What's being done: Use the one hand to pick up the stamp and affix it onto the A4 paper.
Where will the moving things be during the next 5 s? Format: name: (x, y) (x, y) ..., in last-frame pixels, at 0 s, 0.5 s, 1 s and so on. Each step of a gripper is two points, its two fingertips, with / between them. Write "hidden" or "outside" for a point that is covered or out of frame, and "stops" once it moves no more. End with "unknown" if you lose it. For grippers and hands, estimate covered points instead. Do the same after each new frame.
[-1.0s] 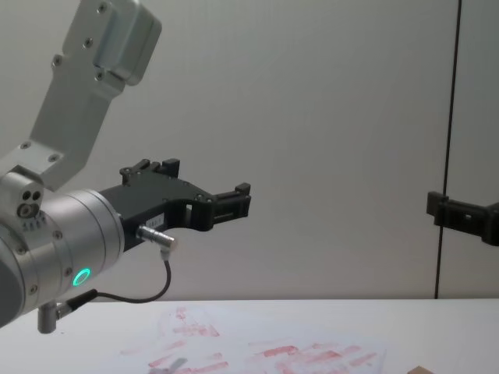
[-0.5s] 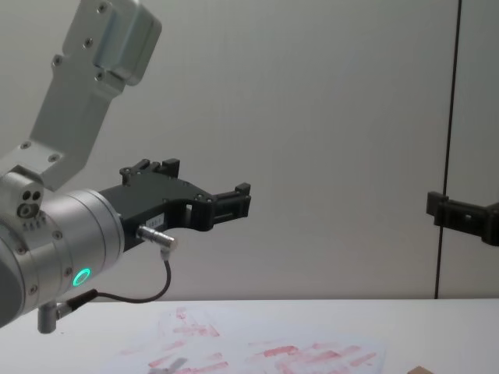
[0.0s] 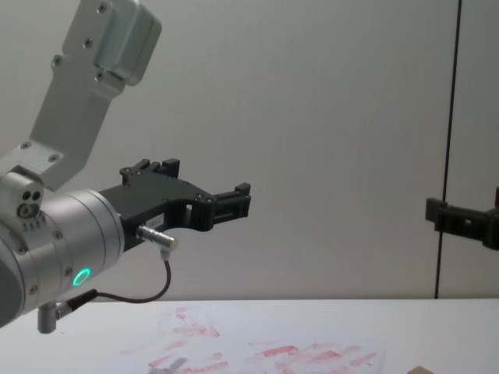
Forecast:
wooden stamp: (420, 372) (420, 372) (420, 372) (420, 372) (420, 372) (420, 372) (420, 372) (409, 372) (406, 372) (386, 333) (339, 313)
right gripper: (430, 210)/(497, 198) (455, 264)/(497, 254) (450, 303)/(491, 290) (445, 343)/(483, 326) (433, 372)/(470, 357) (398, 372)/(441, 363) (391, 372)/(426, 372) (394, 372)/(418, 372) (391, 372)/(416, 372) (363, 335)/(391, 323) (317, 315)/(345, 304)

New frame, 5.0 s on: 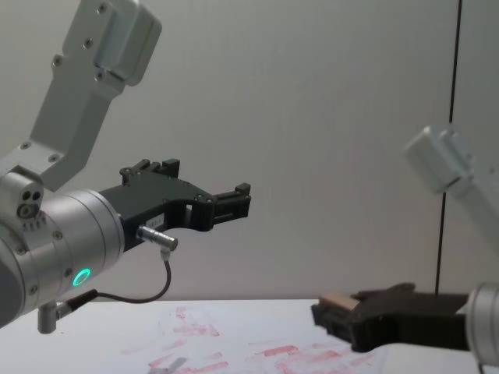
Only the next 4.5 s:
wooden stamp: (339, 313) (298, 365) (274, 371) (267, 368) (289, 355) (346, 341) (403, 326) hidden hidden hidden
white paper with red marks: (244, 348) (244, 348) (237, 352) (230, 349) (226, 343) (229, 345) (232, 346) stops
right gripper: (317, 315)/(345, 304) (279, 372)/(306, 361) (260, 372)/(286, 372) (252, 372)/(277, 367) (271, 362)/(296, 351) (325, 347)/(353, 335) (380, 332)/(410, 319) (398, 341)/(430, 330) (407, 356)/(441, 348) (417, 371)/(452, 365)

